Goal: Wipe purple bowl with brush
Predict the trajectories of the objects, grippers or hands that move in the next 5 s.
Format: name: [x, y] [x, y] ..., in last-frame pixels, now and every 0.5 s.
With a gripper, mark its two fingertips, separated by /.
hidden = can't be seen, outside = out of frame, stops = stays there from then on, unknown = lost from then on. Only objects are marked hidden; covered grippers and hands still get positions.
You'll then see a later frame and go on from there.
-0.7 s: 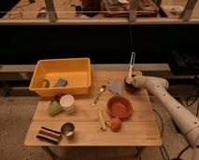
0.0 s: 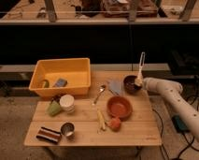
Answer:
white-handled brush: [140, 71] [136, 71] [133, 70] [132, 70] [136, 71] [140, 68] [133, 67] [131, 68] [137, 68] [136, 66] [132, 66]
robot's right gripper: [138, 81]/[134, 81] [136, 78]/[132, 78] [131, 77]/[127, 77] [130, 79]/[126, 80] [135, 81]/[131, 81] [140, 78]/[136, 79] [131, 76]/[127, 76] [128, 78]/[124, 78] [137, 78]/[133, 79] [136, 75]/[132, 75] [127, 76]/[123, 76]

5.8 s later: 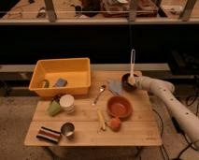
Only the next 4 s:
white-handled brush: [132, 68] [131, 67] [130, 66] [125, 67] [131, 68] [136, 68] [134, 66] [127, 67] [128, 68]
robot's right gripper: [131, 79]/[128, 80] [135, 78]/[131, 78] [131, 74]/[127, 75] [126, 76]/[122, 77] [130, 79]/[127, 80] [135, 77]/[131, 78] [132, 75]/[128, 75] [127, 76]/[123, 76] [128, 79]/[125, 79]

